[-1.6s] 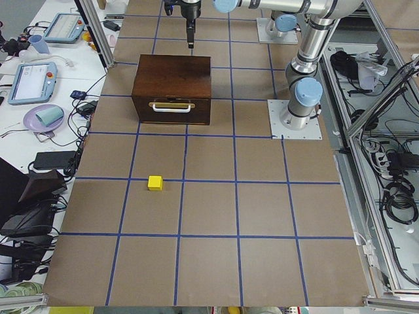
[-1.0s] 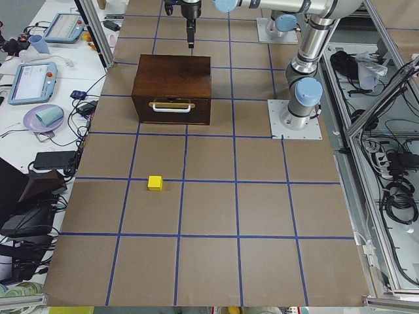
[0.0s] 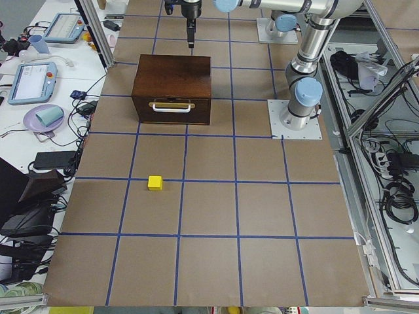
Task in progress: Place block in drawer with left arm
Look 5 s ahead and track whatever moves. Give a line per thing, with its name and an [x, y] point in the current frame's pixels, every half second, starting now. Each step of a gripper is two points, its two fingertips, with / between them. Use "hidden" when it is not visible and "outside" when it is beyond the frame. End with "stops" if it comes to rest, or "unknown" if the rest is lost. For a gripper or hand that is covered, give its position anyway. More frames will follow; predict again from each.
robot's left gripper: [191, 48]/[192, 34] [191, 48]/[192, 34] [191, 49]/[192, 35] [187, 60]/[188, 46] [182, 84]/[182, 67] [174, 109]/[176, 90] [171, 130]/[174, 109] [171, 137]/[173, 116] [170, 133]/[172, 113] [171, 126]/[172, 107] [172, 124]/[173, 105]

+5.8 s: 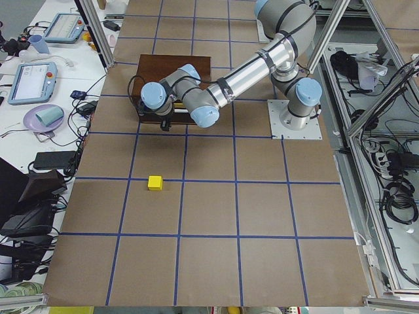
wooden drawer with white handle: [172, 94] [172, 94] [172, 94] [172, 95] [172, 95] [172, 97] [171, 101] [171, 105] [171, 110] [171, 114] [171, 116]
robot's left gripper: [169, 126]/[172, 107] [169, 125]/[172, 106] [170, 126]/[172, 107] [170, 128]/[172, 110] [170, 129]/[172, 112] [168, 131]/[171, 114] [169, 134]/[171, 118] [170, 140]/[172, 123] [171, 145]/[172, 128] [172, 150]/[175, 133] [172, 155]/[175, 138]

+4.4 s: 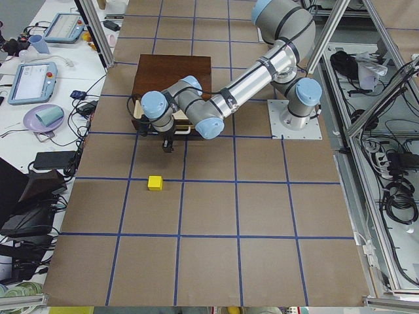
robot's left gripper: [172, 149]/[174, 132] [172, 154]/[175, 137] [173, 156]/[175, 139] [173, 154]/[175, 136] [169, 158]/[171, 139] [165, 172]/[168, 152] [160, 182]/[163, 163] [158, 188]/[161, 169] [156, 192]/[159, 173] stops

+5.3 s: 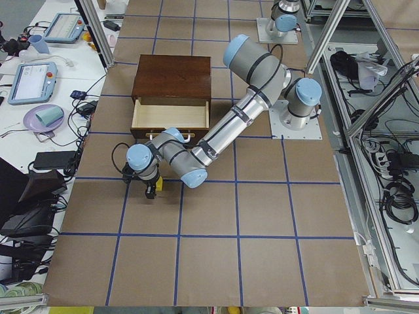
yellow block: [155, 183] [155, 184] [155, 184] [155, 182] [155, 170] [155, 158] [160, 140] [165, 123] [167, 120] [169, 118] [170, 115]
robot's left gripper: [154, 194]/[157, 175] [154, 194]/[157, 176] [155, 192]/[157, 179] [155, 191]/[156, 180] [154, 184]/[156, 173] [154, 165]/[156, 154] [159, 145]/[162, 134] [166, 130]/[168, 119] [168, 121]/[169, 111] stops

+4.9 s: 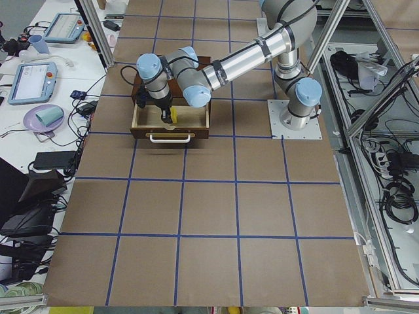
robot's left gripper: [171, 122]/[171, 113] [171, 124]/[171, 114] [170, 126]/[171, 110] [170, 122]/[171, 105] [175, 106]/[176, 89] [184, 85]/[184, 68] [188, 62]/[187, 47] [191, 49]/[192, 35] stops

